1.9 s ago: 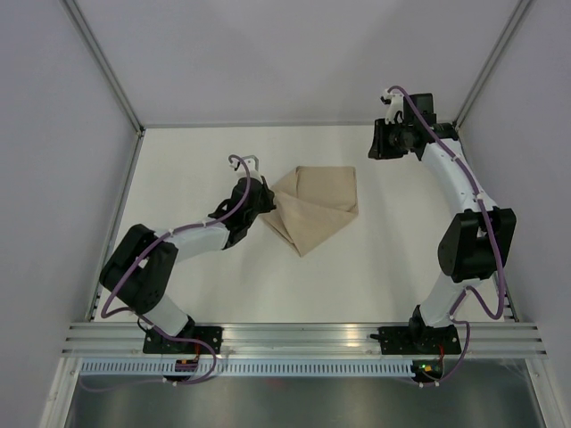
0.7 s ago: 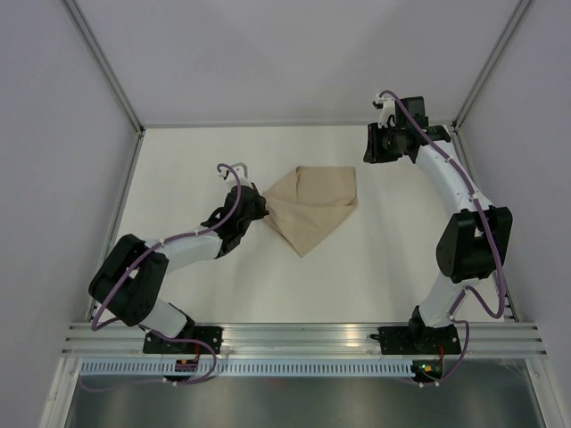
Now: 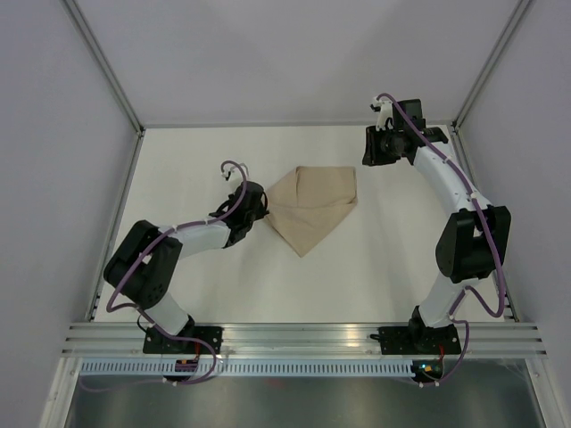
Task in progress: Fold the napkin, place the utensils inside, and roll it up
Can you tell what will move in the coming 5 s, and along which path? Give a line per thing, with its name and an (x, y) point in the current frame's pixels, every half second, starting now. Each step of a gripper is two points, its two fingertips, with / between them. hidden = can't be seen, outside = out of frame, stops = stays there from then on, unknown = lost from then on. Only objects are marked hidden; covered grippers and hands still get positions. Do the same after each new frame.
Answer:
robot's left gripper: (259, 203)/(260, 203) (248, 208)/(266, 201) (270, 195)/(275, 194) (281, 206)/(282, 205) (274, 201)/(274, 201) (264, 203)/(264, 202) (264, 193)/(269, 192) (256, 195)/(264, 192) (237, 209)/(243, 204) (216, 183)/(225, 175) (213, 172)/(222, 164)
robot's right gripper: (364, 161)/(371, 160) (361, 164)/(368, 162) (348, 182)/(351, 181) (338, 209)/(339, 208) (338, 215)/(339, 215) (338, 216)/(339, 216) (338, 214)/(338, 214) (332, 193)/(334, 192) (280, 219)/(282, 217) (276, 229)/(281, 222) (272, 235)/(278, 225)

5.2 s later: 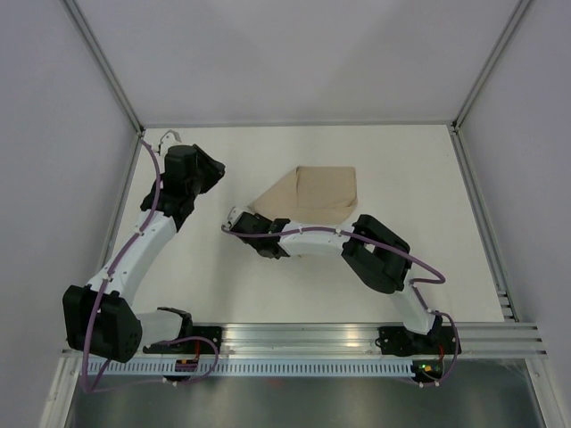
robot's left gripper: (213, 173)/(222, 165) (213, 174)/(222, 166) (213, 175)/(222, 167) (215, 175)/(224, 167) (216, 174)/(224, 167) (224, 195)/(232, 188) (256, 217)/(268, 211) (251, 208)/(264, 200) (219, 152)/(233, 139) stops
robot's right gripper: (273, 239)/(279, 229) (272, 234)/(277, 227) (277, 230)/(280, 225) (278, 228)/(280, 225) (280, 224)/(280, 224) (280, 224)/(280, 224) (283, 228)/(283, 228) (281, 230)/(285, 228) (275, 235)/(284, 224) (281, 235)/(288, 224) (282, 234)/(288, 225)

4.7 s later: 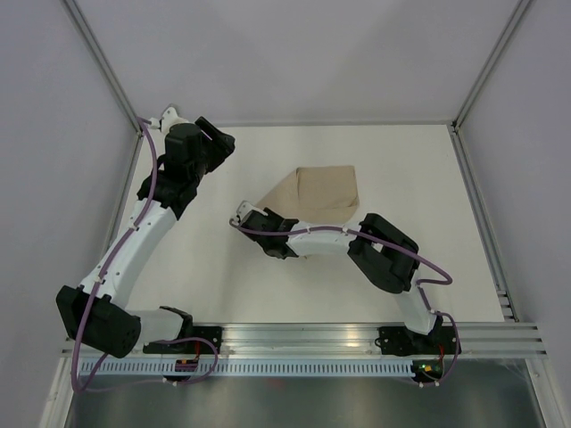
beige cloth napkin: (310, 207) (310, 207) (310, 207) (311, 205) (309, 209) (312, 219) (315, 222) stops
robot's left gripper: (218, 151)/(232, 138) (219, 154)/(234, 141) (219, 154)/(234, 142) (223, 160)/(237, 149) (230, 195)/(244, 186) (254, 211)/(269, 210) (305, 214)/(315, 224) (303, 240)/(312, 250) (302, 246)/(309, 254) (306, 251)/(308, 253) (310, 252)/(310, 252)
robot's right gripper: (280, 233)/(287, 222) (282, 234)/(286, 226) (281, 231)/(284, 227) (282, 225)/(282, 225) (287, 233)/(287, 233) (301, 248)/(301, 248) (310, 255)/(310, 255) (311, 255)/(311, 255) (311, 255)/(311, 255) (312, 255)/(312, 255) (314, 248)/(318, 249)

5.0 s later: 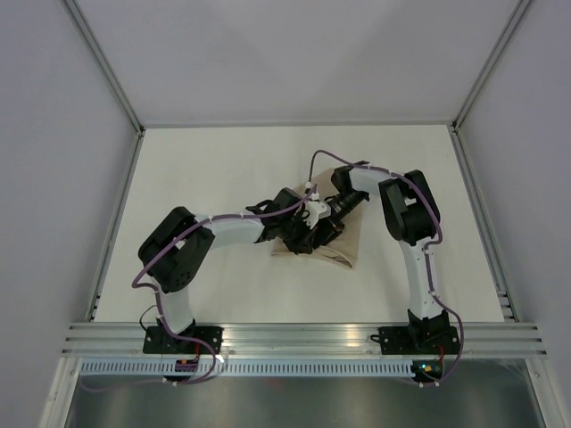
beige cloth napkin: (319, 220) (319, 220) (317, 221) (316, 221) (315, 222) (312, 222) (310, 223) (304, 220) (317, 223) (323, 223) (325, 224)
robot's left gripper: (310, 252)/(310, 252) (310, 252)/(310, 252) (310, 257)/(310, 257) (311, 259)/(311, 259) (312, 259)/(312, 259) (312, 259)/(312, 259) (312, 257)/(312, 257) (301, 252)/(306, 254) (299, 233)/(307, 236) (312, 241)/(319, 249) (317, 248)/(323, 260)
robot's right gripper: (314, 247)/(318, 247) (336, 225)/(343, 218) (327, 252)/(331, 240) (320, 261)/(321, 252) (324, 264)/(325, 256) (323, 259)/(323, 259) (324, 253)/(324, 253) (316, 252)/(316, 252) (329, 254)/(329, 254) (331, 255)/(331, 255) (333, 257)/(333, 257)

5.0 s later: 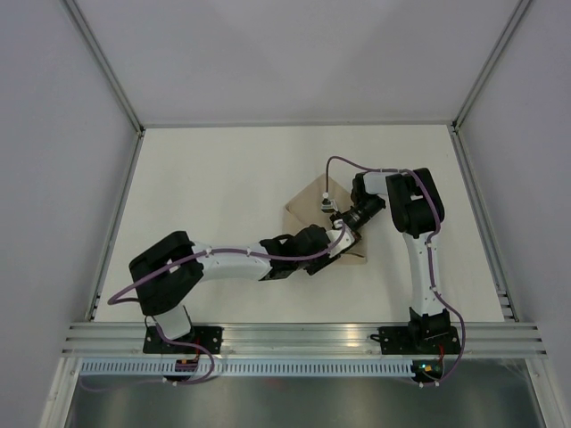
beige cloth napkin: (325, 224) (325, 224) (325, 224) (327, 224) (320, 230) (313, 239) (307, 242) (306, 242) (307, 238) (312, 239) (327, 245)
robot's left gripper: (317, 248)/(324, 260) (321, 256)/(326, 266) (327, 259)/(328, 261) (332, 258)/(333, 260) (328, 262)/(328, 262) (322, 269)/(322, 269) (317, 273)/(317, 273) (315, 272)/(315, 272) (310, 262)/(312, 263) (272, 205)/(280, 206) (305, 231)/(313, 239)
robot's right gripper: (333, 257)/(333, 257) (335, 256)/(335, 256) (336, 255)/(336, 255) (339, 252)/(340, 253) (358, 212)/(362, 211) (352, 251)/(353, 240) (330, 273)/(328, 260) (323, 269)/(323, 265) (322, 266)/(322, 263) (328, 268)/(327, 266) (331, 278)/(331, 278)

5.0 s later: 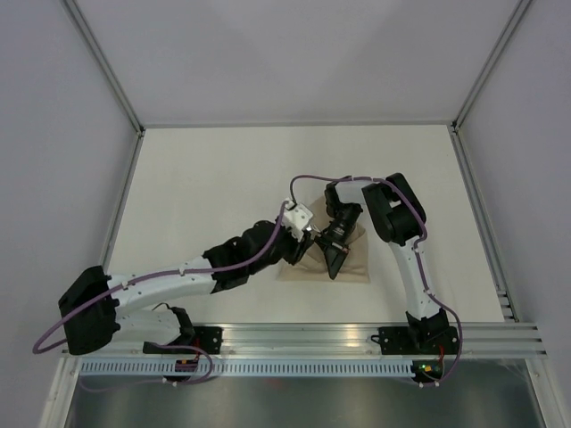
beige cloth napkin: (327, 245) (327, 245) (327, 245) (325, 248) (318, 250) (311, 252) (308, 252) (306, 249) (311, 247) stops
robot's left gripper: (305, 231)/(313, 239) (320, 259)/(325, 272) (320, 272)/(324, 284) (326, 278)/(326, 278) (325, 276)/(325, 276) (319, 277)/(319, 277) (318, 279)/(318, 279) (315, 275)/(315, 275) (304, 236)/(307, 238) (292, 226)/(293, 226) (301, 258)/(301, 258)
robot's right gripper: (331, 278)/(331, 278) (332, 278)/(333, 278) (333, 278)/(333, 278) (335, 273)/(337, 271) (357, 222)/(362, 214) (350, 256)/(351, 239) (339, 277)/(336, 260) (334, 269)/(333, 264) (337, 267)/(336, 264) stops

